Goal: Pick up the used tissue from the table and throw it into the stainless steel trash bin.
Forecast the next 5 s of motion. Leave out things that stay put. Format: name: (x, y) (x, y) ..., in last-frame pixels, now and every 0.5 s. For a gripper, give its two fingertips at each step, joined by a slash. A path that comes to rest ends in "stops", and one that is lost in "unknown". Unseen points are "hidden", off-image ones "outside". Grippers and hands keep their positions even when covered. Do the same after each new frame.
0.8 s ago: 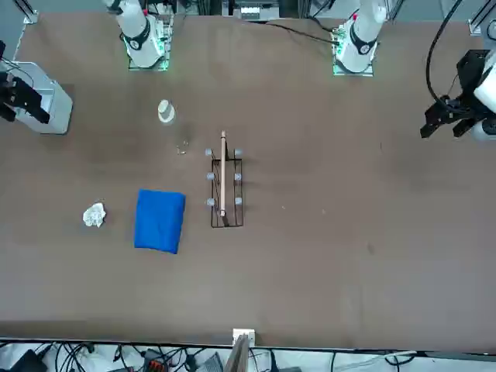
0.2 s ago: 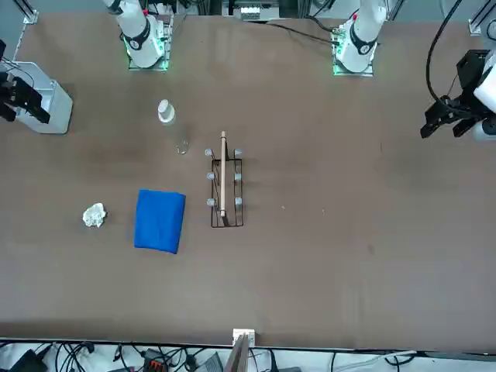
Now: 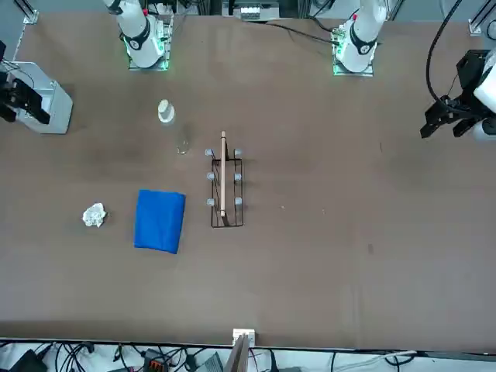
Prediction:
crumpled white tissue: (94, 215) (94, 215) (94, 215) (94, 215) (94, 215) (95, 216) (98, 215) (95, 209) (59, 177) (33, 133) (27, 108)
left gripper: (47, 122)/(12, 121) (56, 151)/(23, 153) (70, 177)/(42, 179) (84, 202)/(60, 206) (97, 215)/(74, 218) (107, 218)/(87, 221) (104, 218)/(91, 220) (98, 212)/(86, 213) (63, 180)/(53, 180) (37, 136)/(28, 136) (32, 113)/(24, 112)

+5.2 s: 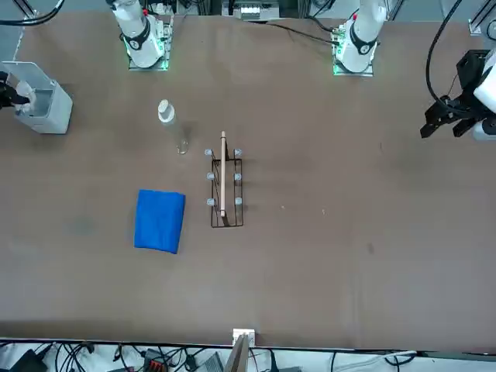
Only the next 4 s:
crumpled white tissue: (24, 96) (38, 103) hidden (42, 111) (42, 111) (42, 111) hidden hidden hidden
left gripper: (29, 101)/(22, 101) (37, 100)/(26, 107) (36, 98)/(21, 109) outside outside (15, 139)/(0, 139) (23, 132)/(3, 132) (33, 123)/(6, 123) (44, 113)/(9, 113)

